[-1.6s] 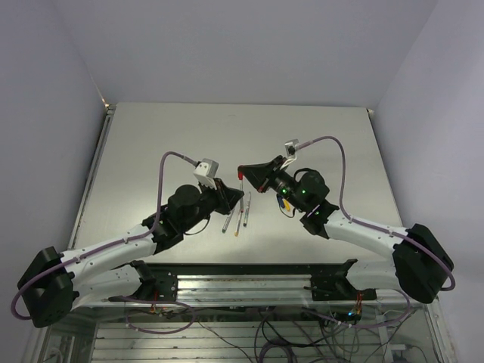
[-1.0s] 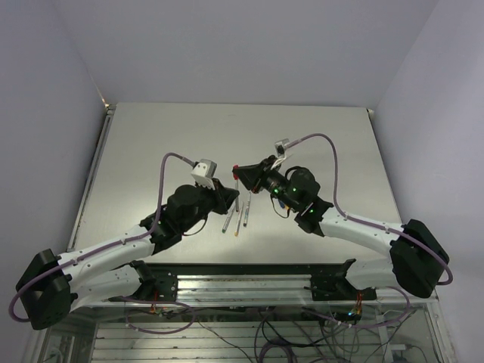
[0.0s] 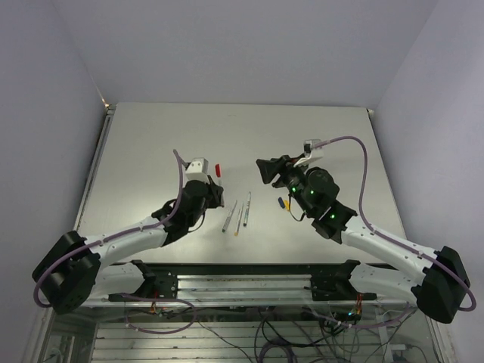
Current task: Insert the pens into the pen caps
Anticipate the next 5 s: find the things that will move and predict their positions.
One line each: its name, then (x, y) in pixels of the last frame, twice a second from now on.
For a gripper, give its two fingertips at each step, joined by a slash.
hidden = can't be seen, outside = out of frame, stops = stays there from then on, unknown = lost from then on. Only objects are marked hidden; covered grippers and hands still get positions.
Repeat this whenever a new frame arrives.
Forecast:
red pen cap: (218, 170) hidden hidden hidden hidden hidden (192, 175) stops
white pen with red end: (221, 189) (211, 190) (202, 191) (196, 190) (194, 189) (194, 189) hidden (194, 189) stops
robot's left gripper: (220, 187)/(221, 187) (204, 179)/(205, 178) (199, 190)/(200, 190) (196, 189)/(198, 188) (191, 188)/(200, 186) (189, 181)/(198, 179) (215, 199)/(225, 200) (220, 212)/(230, 215) (222, 218)/(231, 221) (223, 218)/(231, 222) (228, 220)/(228, 220)
robot's right gripper: (259, 159)/(271, 158) (263, 168)/(274, 168) (262, 172)/(273, 171) (261, 173)/(271, 172) (260, 173)/(271, 173) (262, 173)/(275, 173) (280, 173)/(296, 178) (285, 175)/(299, 179) (285, 177)/(298, 181) stops

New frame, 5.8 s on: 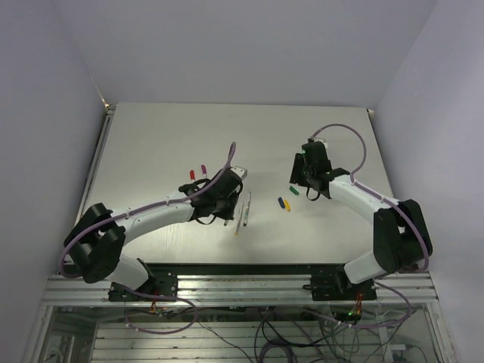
white pen with green end: (233, 210) (237, 212) (238, 212) (238, 213) (239, 212) (246, 203) (253, 194) (258, 188) stops
green pen cap: (294, 191) (294, 191) (294, 191) (294, 190) (289, 187) (280, 171) (274, 159) (269, 154) (266, 157) stops
robot's left gripper: (233, 214)/(233, 214) (236, 216)/(236, 217) (237, 218)/(238, 218) (238, 218)/(238, 218) (237, 219)/(237, 219) (245, 208)/(245, 208) (255, 199)/(255, 199) stops
robot's right gripper: (292, 177)/(303, 179) (292, 185)/(301, 185) (291, 190)/(299, 190) (293, 188)/(294, 188) (290, 187)/(291, 187) (278, 166)/(279, 166) (272, 157)/(273, 157) (270, 152)/(271, 151) (266, 155)/(267, 154) stops

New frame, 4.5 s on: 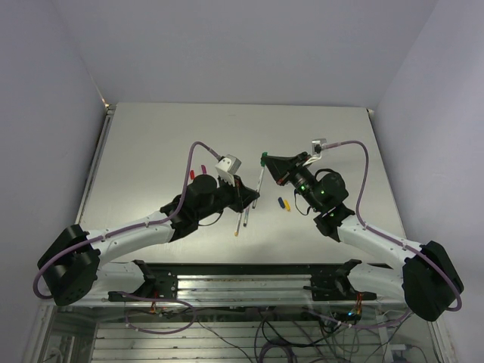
white pen with green end: (259, 187) (257, 188) (257, 188) (257, 188) (257, 188) (253, 188) (253, 185) (253, 185) (252, 186) (251, 187) (246, 192)
green pen cap: (264, 160) (263, 160) (263, 160) (263, 160) (262, 161) (261, 164) (260, 158) (259, 157) (257, 160) (255, 164) (246, 170)
robot's left gripper: (258, 194)/(258, 194) (257, 196)/(257, 196) (257, 195)/(257, 196) (256, 195)/(257, 195) (256, 195)/(257, 195) (254, 194)/(254, 194) (254, 193)/(254, 193) (253, 193)/(253, 193) (253, 193)/(253, 193) (252, 192)/(252, 192) (246, 194)/(246, 194)
robot's right gripper: (264, 157)/(265, 156) (264, 157)/(265, 157) (264, 157)/(265, 157) (264, 158)/(265, 158) (263, 158)/(264, 158) (262, 161)/(262, 161) (260, 160)/(261, 160) (260, 153)/(261, 152) (257, 156)/(258, 156) (255, 163)/(256, 162) (246, 170)/(247, 169)

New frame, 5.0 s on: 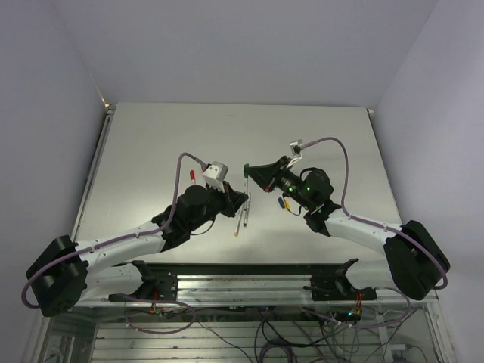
white pen with green end: (246, 192) (242, 191) (238, 189) (233, 187) (222, 183) (219, 182) stops
green pen cap: (246, 171) (242, 170) (238, 170) (231, 168) (221, 165) hidden hidden hidden hidden (216, 169) (216, 169)
robot's left gripper: (246, 194)/(246, 194) (240, 194)/(240, 194) (238, 193)/(238, 193) (234, 193)/(234, 193) (221, 178)/(221, 178) (220, 183)/(220, 183) (215, 185)/(221, 184) (218, 175)/(223, 174) (229, 185)/(234, 186) (231, 207)/(239, 209) (232, 218)/(240, 222)
robot's right gripper: (246, 170)/(246, 169) (241, 173)/(242, 172) (238, 170)/(239, 169) (236, 163)/(241, 161) (254, 170)/(260, 169) (259, 176)/(264, 175) (259, 178)/(265, 178) (260, 178)/(266, 177) (278, 182)/(283, 183) (291, 184)/(296, 186) (291, 186)/(295, 187)

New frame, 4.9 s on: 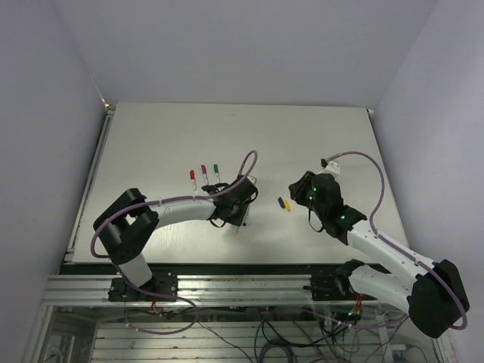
yellow pen cap: (287, 205) (287, 205) (287, 205) (287, 205) (287, 205) (287, 205) (287, 205) (286, 205) (286, 205) (285, 206) (287, 192)
white pen with blue end: (247, 209) (247, 209) hidden (260, 215) (267, 219) (271, 221) (267, 220) (263, 217) (257, 214) (252, 210) hidden
robot's right gripper: (291, 186)/(295, 187) (290, 185)/(295, 187) (290, 186)/(294, 187) (289, 186)/(293, 188) (291, 194)/(295, 195) (289, 199)/(293, 200) (287, 199)/(292, 200) (287, 200)/(291, 201) (285, 201)/(289, 202) (285, 201)/(287, 201) (287, 186)/(288, 187)

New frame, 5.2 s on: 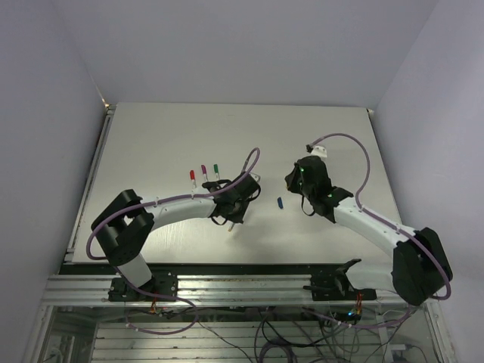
white pen with yellow end: (237, 216) (251, 204) (261, 197) (266, 193) (268, 190) (268, 190) (264, 193) (259, 194) (255, 194) (250, 194) (246, 194)
yellow pen cap: (287, 185) (288, 173) (284, 164) (279, 163) (276, 164) (274, 165) (268, 171) (260, 173) (255, 174) (251, 174) (247, 175)
robot's left gripper: (238, 218)/(238, 218) (253, 206)/(253, 206) (261, 201)/(262, 201) (266, 197)/(267, 198) (269, 197)/(269, 197) (268, 195)/(269, 195) (265, 195)/(266, 195) (261, 195)/(261, 195) (255, 193)/(255, 194) (250, 194)/(251, 194) (246, 194)/(247, 194)
robot's right gripper: (288, 178)/(290, 178) (289, 169)/(290, 169) (286, 155)/(287, 156) (279, 160)/(280, 160) (278, 158)/(279, 158) (277, 159)/(278, 159) (269, 167)/(270, 166) (262, 170)/(263, 170) (255, 170)/(256, 170) (250, 171)/(251, 171) (247, 173)/(248, 172)

